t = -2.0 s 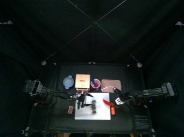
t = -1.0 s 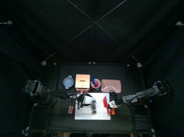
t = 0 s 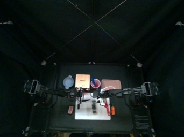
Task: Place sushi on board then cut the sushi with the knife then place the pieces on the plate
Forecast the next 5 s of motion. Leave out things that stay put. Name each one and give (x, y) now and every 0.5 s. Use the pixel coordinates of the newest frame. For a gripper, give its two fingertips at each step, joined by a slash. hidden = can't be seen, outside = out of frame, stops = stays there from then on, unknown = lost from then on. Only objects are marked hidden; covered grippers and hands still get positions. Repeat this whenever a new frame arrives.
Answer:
dark green sushi piece: (94, 102) (94, 102) (94, 102) (99, 100) hidden hidden (104, 85) stops
robot's left gripper: (89, 91)/(88, 98) (84, 87)/(84, 94) (83, 87)/(83, 94) (83, 87)/(83, 94) (82, 87)/(83, 94) (82, 88)/(83, 95) (81, 88)/(81, 95) (82, 88)/(82, 95) (83, 87)/(84, 94) (83, 86)/(84, 93) (82, 85)/(83, 92)
robot's right gripper: (98, 103)/(98, 98) (95, 103)/(95, 97) (95, 103)/(95, 99) (101, 101)/(102, 98) (108, 89)/(111, 88) (106, 85)/(109, 85) (104, 85)/(109, 85) (102, 89)/(106, 87) (95, 105)/(98, 100) (95, 107)/(95, 102) (95, 107)/(95, 101)

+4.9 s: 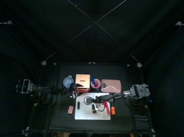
dark green sushi piece: (94, 106) (94, 106) (94, 106) hidden hidden hidden (109, 85) stops
robot's right gripper: (95, 107)/(95, 101) (95, 107)/(95, 102) (94, 106)/(94, 102) (107, 98)/(109, 95) (112, 86)/(115, 85) (108, 85)/(111, 84) (109, 85)/(114, 83) (103, 92)/(107, 90) (97, 108)/(98, 102) (95, 111)/(95, 105) (94, 110)/(94, 106)

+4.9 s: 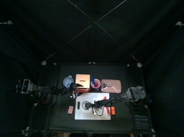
dark green sushi piece: (94, 109) hidden hidden hidden hidden (113, 85) stops
robot's right gripper: (94, 110)/(94, 105) (101, 101)/(102, 98) (114, 88)/(117, 87) (113, 84)/(117, 83) (114, 84)/(120, 83) (100, 104)/(103, 99) (96, 114)/(96, 108) (95, 114)/(95, 109) (102, 103)/(103, 100) (119, 91)/(122, 90) (118, 85)/(121, 84)

